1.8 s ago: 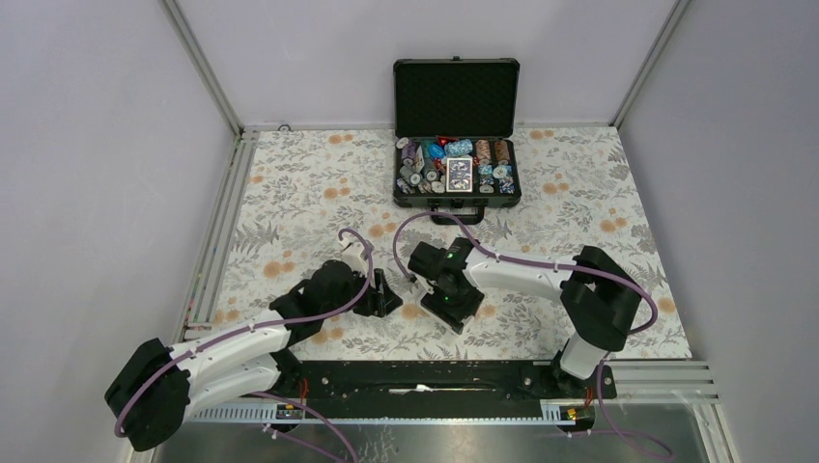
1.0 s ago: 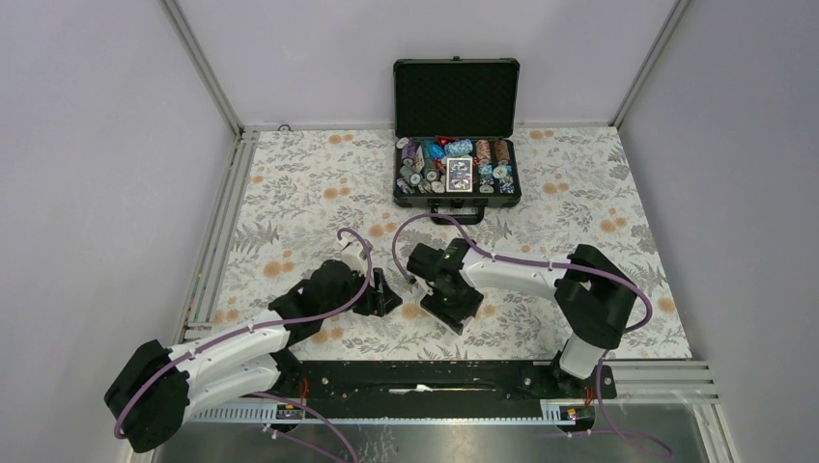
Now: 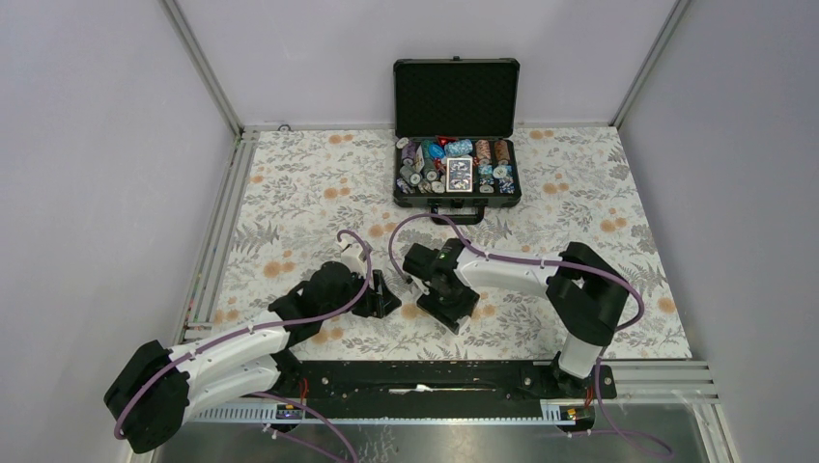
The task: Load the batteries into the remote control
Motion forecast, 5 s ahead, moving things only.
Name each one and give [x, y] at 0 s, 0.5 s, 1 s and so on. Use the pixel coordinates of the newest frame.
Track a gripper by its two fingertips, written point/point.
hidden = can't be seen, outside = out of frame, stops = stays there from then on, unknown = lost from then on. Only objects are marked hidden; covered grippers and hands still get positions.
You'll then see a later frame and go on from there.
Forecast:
robot's left gripper: [382, 297]/[399, 301] [382, 297]/[399, 301] [382, 298]/[399, 301] [392, 292]/[410, 294] [413, 282]/[431, 284] [421, 295]/[435, 298] [415, 308]/[427, 310] [418, 314]/[429, 315] stops
robot's right gripper: [456, 331]/[467, 316] [454, 331]/[467, 315] [445, 328]/[463, 306] [455, 312]/[483, 295] [466, 317]/[493, 313] [460, 319]/[484, 317] [464, 322]/[484, 321] stops

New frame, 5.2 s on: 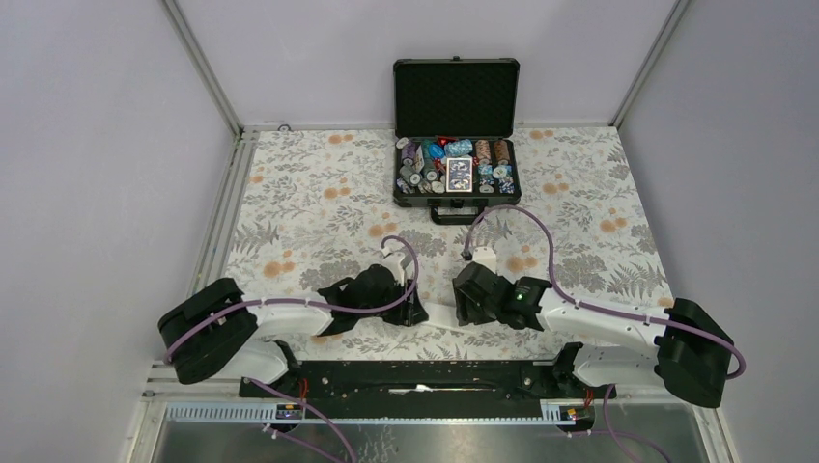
white remote control: [444, 317] [447, 317] [449, 317] [449, 317] [449, 317] [449, 317] hidden hidden [420, 298] [410, 303] [409, 304]
robot's left gripper: [415, 312]/[427, 315] [387, 296]/[413, 301] [370, 291]/[401, 295] [369, 295]/[400, 299] [373, 297]/[404, 301] [374, 298]/[404, 302] [375, 299]/[405, 302] [385, 299]/[408, 300] [405, 288]/[413, 293] [416, 292]/[413, 296] [415, 293]/[408, 299]
robot's right gripper: [458, 314]/[478, 310] [446, 305]/[478, 289] [441, 324]/[466, 300] [440, 332]/[464, 308] [436, 334]/[462, 314] [440, 345]/[466, 327] [446, 339]/[465, 327] [441, 324]/[460, 315] [420, 315]/[436, 305] [412, 322]/[420, 312] [409, 321]/[415, 314]

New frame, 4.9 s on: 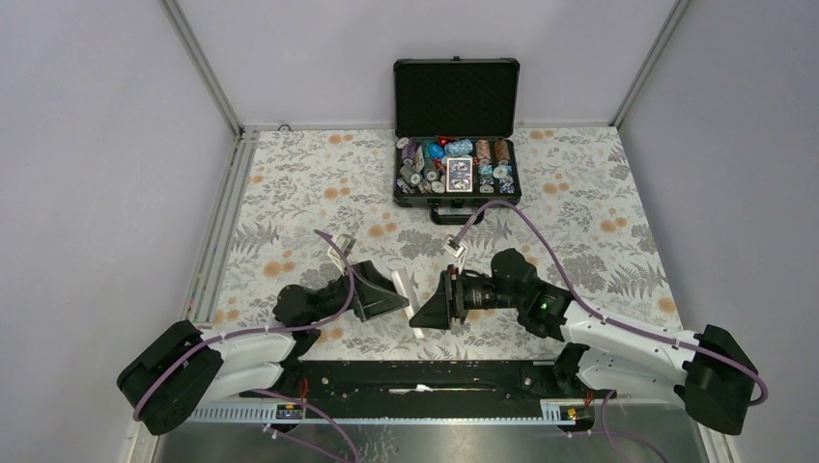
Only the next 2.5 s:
robot's left gripper: [415, 292]/[409, 299] [414, 295]/[409, 299] [419, 289]/[419, 291] [416, 275]/[430, 272] [412, 294]/[429, 291] [409, 294]/[441, 290]
robot's right gripper: [410, 321]/[416, 314] [411, 323]/[414, 315] [427, 309]/[445, 293] [462, 291]/[496, 280] stops

